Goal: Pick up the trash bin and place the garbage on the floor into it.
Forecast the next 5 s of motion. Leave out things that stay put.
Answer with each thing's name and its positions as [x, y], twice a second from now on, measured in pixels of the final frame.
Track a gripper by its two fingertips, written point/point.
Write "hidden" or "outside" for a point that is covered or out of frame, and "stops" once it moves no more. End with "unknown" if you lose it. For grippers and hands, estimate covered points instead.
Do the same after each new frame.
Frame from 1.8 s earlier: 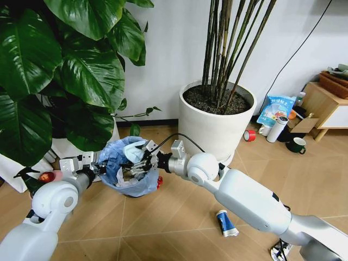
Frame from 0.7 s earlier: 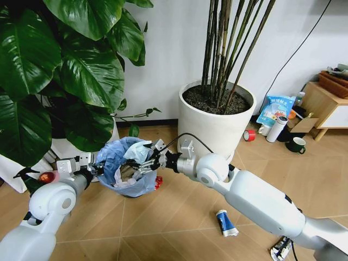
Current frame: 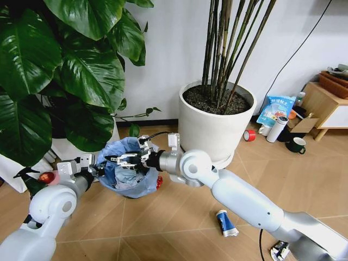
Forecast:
trash bin with blue bag: [128, 168] [121, 167] [115, 167] [116, 166] [120, 164] [124, 164] stops
light blue face mask: [126, 175] [120, 174] [115, 173] [117, 172] [121, 171] [125, 171] stops
crushed red can: [156, 183] [156, 183] [156, 183] [156, 183] [156, 183] [156, 183] [156, 183] [157, 181] [159, 178] [160, 175] [163, 169]
robot's left gripper: [105, 163]/[106, 163] [106, 164]/[106, 164] [92, 163]/[92, 163] [94, 161]/[94, 161] [98, 160]/[98, 160] [101, 160]/[101, 160] [103, 159]/[103, 159] [102, 157]/[102, 157] stops
robot's right gripper: [125, 153]/[108, 157] [140, 140]/[125, 152] [170, 132]/[155, 141] [182, 158]/[169, 166] [165, 175]/[152, 183] [170, 180]/[156, 185] [167, 180]/[153, 183] [164, 181]/[151, 183] [163, 182]/[155, 184] [161, 183]/[160, 183] [166, 177]/[166, 177]

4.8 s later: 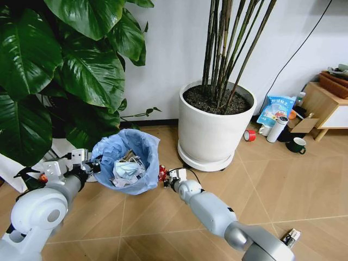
trash bin with blue bag: [125, 162] [126, 164] [126, 166] [128, 169] [133, 170] [134, 169] [135, 169] [136, 169] [137, 170] [139, 172] [140, 174]
light blue face mask: [126, 169] [126, 172] [127, 174] [129, 176] [134, 177] [135, 180] [135, 182] [136, 184] [137, 186] [139, 187] [139, 190]
crushed red can: [160, 173] [168, 162] [174, 150] [177, 134] [172, 118] [154, 140] [135, 162] [125, 176] [125, 177] [126, 178] [126, 180]
robot's left gripper: [101, 157]/[101, 157] [102, 157]/[102, 157] [103, 162]/[103, 162] [104, 164]/[104, 164] [113, 164]/[113, 164] [116, 161]/[116, 161] [114, 161]/[114, 161] [114, 162]/[114, 162] [114, 162]/[114, 162] [116, 163]/[116, 163] [116, 165]/[116, 165]
robot's right gripper: [164, 179]/[164, 179] [169, 172]/[169, 172] [176, 157]/[176, 157] [179, 145]/[179, 145] [171, 125]/[171, 125] [143, 153]/[143, 153] [147, 148]/[137, 154] [192, 139]/[175, 146] [225, 181]/[209, 185] [229, 209]/[213, 212] [226, 217]/[211, 220]

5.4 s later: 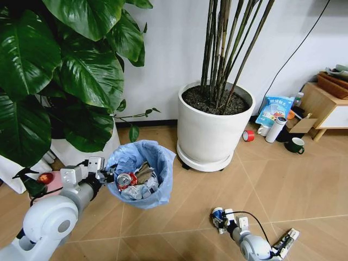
crushed blue paper cup: [222, 220] [222, 217] [218, 187] [199, 144] [164, 134] [149, 166] [149, 181] [147, 180] [147, 181] stops
robot's right gripper: [220, 215]/[212, 217] [219, 215]/[213, 216] [216, 183]/[211, 184] [196, 134]/[190, 136] [160, 126]/[154, 129] [142, 144]/[132, 152] [152, 137]/[135, 149] [184, 146]/[166, 154] [216, 149]/[198, 153] [237, 160]/[217, 166] [242, 169]/[222, 175]

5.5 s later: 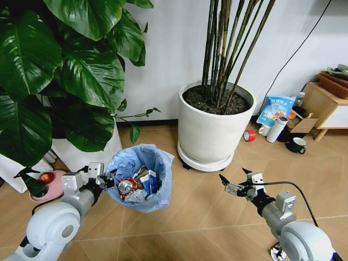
trash bin with blue bag: [139, 178] [139, 178] [139, 178] [139, 178] [140, 179] [140, 179] [141, 179] [142, 179] [145, 181] [147, 183] [147, 183]
light blue face mask: [136, 196] [136, 196] [136, 196] [136, 196] [137, 197] [138, 197] [139, 197] [140, 197] [141, 200] [143, 202] [143, 203]
crushed red can: [127, 187] [127, 187] [127, 187] [127, 187] [128, 187] [128, 188] [129, 188] [130, 188] [132, 190] stops
crushed blue paper cup: [149, 183] [149, 183] [149, 183] [149, 183] [149, 184] [150, 184] [151, 184] [152, 184] [154, 187] [156, 190] [156, 190]
white plastic cup lid: hidden hidden hidden [283, 260] [273, 260] [261, 259] [253, 257] [244, 256] stops
black and white toothpaste tube: [285, 245] [279, 239] [268, 234] [252, 230] [236, 226] [226, 224] [218, 222] [211, 221] stops
robot's left gripper: [116, 170]/[116, 170] [116, 171]/[116, 171] [115, 171]/[116, 171] [115, 171]/[116, 171] [116, 171]/[116, 171] [116, 171]/[116, 171] [116, 172]/[116, 172] [118, 172]/[118, 172] [120, 173]/[120, 173] [123, 175]/[123, 175] [122, 175]/[122, 175]
robot's right gripper: [241, 169]/[221, 175] [242, 170]/[222, 176] [240, 171]/[221, 176] [239, 171]/[220, 177] [239, 172]/[220, 178] [239, 175]/[220, 180] [240, 176]/[220, 182] [258, 190]/[240, 200] [274, 213]/[256, 224] [274, 248]/[258, 258] [266, 244]/[250, 252]

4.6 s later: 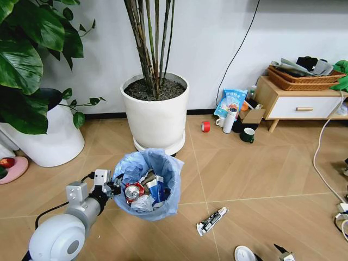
trash bin with blue bag: [147, 184] [147, 183] [147, 183] [146, 183] [146, 182] [146, 182] [144, 183] [142, 182] [141, 179] [141, 176] [142, 175]
light blue face mask: [144, 203] [143, 202] [143, 202] [142, 201] [142, 200] [142, 201] [140, 201] [138, 200] [137, 196] [139, 192] [140, 191]
crushed red can: [134, 192] [134, 192] [134, 191] [133, 191] [133, 189] [133, 190] [131, 190] [129, 189] [129, 186] [130, 183] [131, 183]
crushed blue paper cup: [156, 190] [156, 190] [155, 190] [155, 189] [154, 188] [155, 188] [153, 189] [150, 188] [150, 184] [151, 181] [153, 181]
white plastic cup lid: [245, 256] [245, 256] [245, 256] [245, 256] [246, 253] [244, 243] [232, 191] [206, 140] [164, 138] [143, 157] [140, 163]
robot's left gripper: [123, 175]/[123, 175] [122, 175]/[122, 175] [122, 174]/[122, 174] [122, 174]/[122, 174] [121, 173]/[122, 173] [122, 173]/[122, 173] [121, 174]/[121, 174] [118, 173]/[119, 173] [119, 169]/[119, 169] [119, 166]/[119, 166] [120, 167]/[120, 167]
robot's right gripper: [273, 247]/[257, 256] [265, 244]/[249, 252] [261, 244]/[246, 252] [258, 246]/[245, 253] [251, 248]/[247, 251] [248, 244]/[248, 244] [247, 183]/[247, 183] [209, 132]/[208, 132] [162, 131]/[162, 131] [147, 150]/[144, 154] [152, 144]/[141, 157]

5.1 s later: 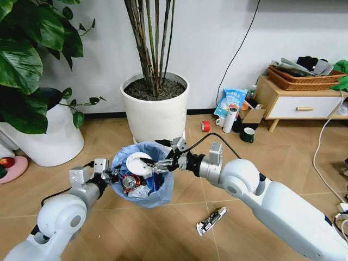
white plastic cup lid: [140, 164] [145, 188] [143, 185] [144, 185] [146, 186] [147, 187] [149, 187] [149, 186] stops
black and white toothpaste tube: [212, 221] [212, 221] [212, 221] [212, 221] [212, 221] [211, 221] [211, 220] [211, 220] [212, 221] [209, 216] [207, 212]
robot's right gripper: [156, 143]/[143, 159] [171, 140]/[156, 156] [201, 134]/[189, 148] [220, 167]/[213, 183] [221, 204]/[220, 223] [225, 212]/[223, 230] [219, 206]/[217, 223] [218, 207]/[217, 225] [217, 209]/[217, 224] [216, 214]/[216, 219] [214, 206]/[213, 207]

